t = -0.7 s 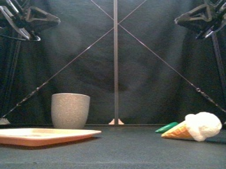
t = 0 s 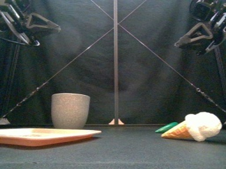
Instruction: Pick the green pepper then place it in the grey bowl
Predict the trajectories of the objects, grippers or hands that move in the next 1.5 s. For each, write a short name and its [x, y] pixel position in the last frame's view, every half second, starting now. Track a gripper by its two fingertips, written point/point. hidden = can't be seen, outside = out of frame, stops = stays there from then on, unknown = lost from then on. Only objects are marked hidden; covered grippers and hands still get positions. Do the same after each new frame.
left gripper: [60, 28]/[59, 30] [61, 30]/[60, 31] [61, 33]/[60, 35] [60, 35]/[59, 37]
right gripper: [175, 44]/[176, 46] [171, 73]/[173, 75] [167, 100]/[172, 102] [168, 119]/[173, 121]

